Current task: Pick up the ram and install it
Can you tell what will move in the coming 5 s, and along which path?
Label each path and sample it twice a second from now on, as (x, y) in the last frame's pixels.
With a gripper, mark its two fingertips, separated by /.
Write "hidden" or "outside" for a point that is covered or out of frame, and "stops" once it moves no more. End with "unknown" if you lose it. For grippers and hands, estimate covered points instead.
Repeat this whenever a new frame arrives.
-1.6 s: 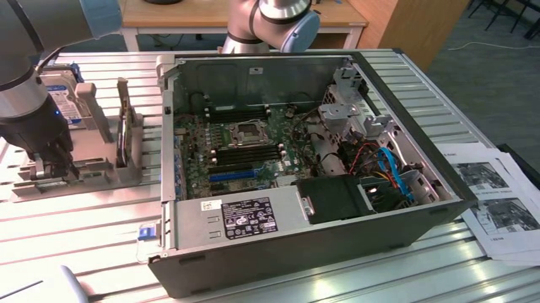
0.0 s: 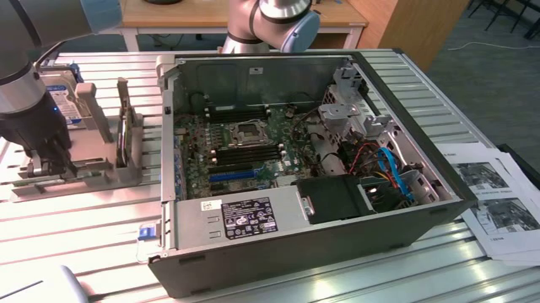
green RAM stick: (57, 179) (56, 178) (54, 177) (53, 175) (51, 173) (49, 171) (47, 168) (44, 164) (41, 161) (38, 156) (35, 151)
black robot gripper: (70, 178)/(72, 174) (69, 176)/(70, 173) (67, 175)/(69, 172) (66, 173)/(68, 170) (64, 171)/(66, 168) (62, 168)/(64, 165) (60, 166)/(61, 162) (56, 162)/(58, 158) (53, 157)/(55, 154) (50, 153)/(52, 150) (46, 149)/(49, 146)

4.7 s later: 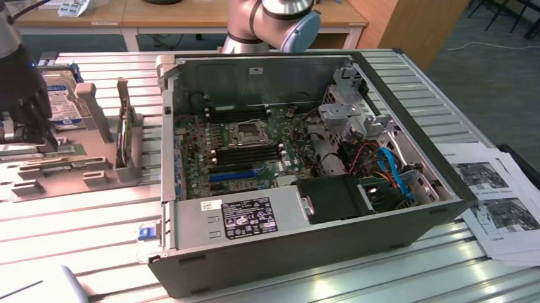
green RAM stick: (36, 154) (34, 150) (31, 146) (28, 141) (25, 137) (22, 133) (19, 129) (15, 125) (12, 120) (9, 116) (6, 111)
black robot gripper: (48, 151)/(51, 148) (45, 148)/(48, 144) (43, 144)/(45, 140) (40, 140)/(42, 136) (36, 135)/(39, 132) (33, 131)/(35, 127) (30, 126)/(32, 123) (26, 122)/(29, 119) (23, 117)/(25, 114) (19, 113)/(22, 109) (16, 108)/(18, 104)

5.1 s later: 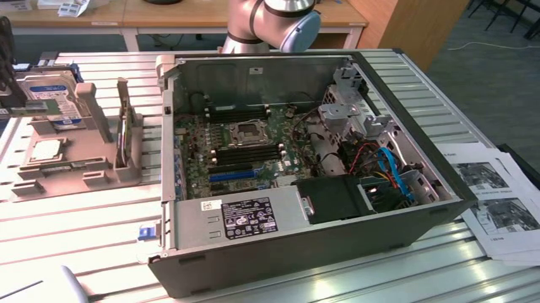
green RAM stick: (5, 110) (9, 110) (13, 109) (17, 108) (21, 108) (40, 106) (55, 105) (57, 105) (58, 105) stops
black robot gripper: (15, 107)/(18, 104) (20, 106)/(23, 103) (25, 106)/(28, 102) (30, 105)/(33, 102) (35, 104)/(38, 101) (56, 104)/(58, 100) (74, 103)/(76, 99) (76, 103)/(77, 99) (77, 103)/(78, 99) stops

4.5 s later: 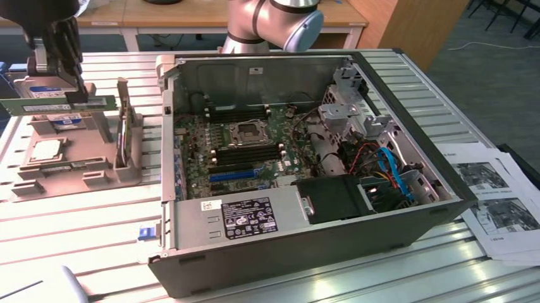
green RAM stick: (59, 105) (62, 105) (65, 104) (68, 103) (71, 103) (78, 102) (86, 102) (95, 102) (103, 101) (113, 101) (123, 100)
black robot gripper: (78, 103)/(79, 99) (80, 102)/(82, 99) (83, 102)/(85, 98) (86, 101)/(87, 98) (88, 100)/(90, 97) (95, 100)/(96, 97) (103, 99)/(105, 96) (112, 99)/(114, 96) (121, 99)/(122, 95) (130, 98)/(132, 94) (141, 97)/(141, 94)

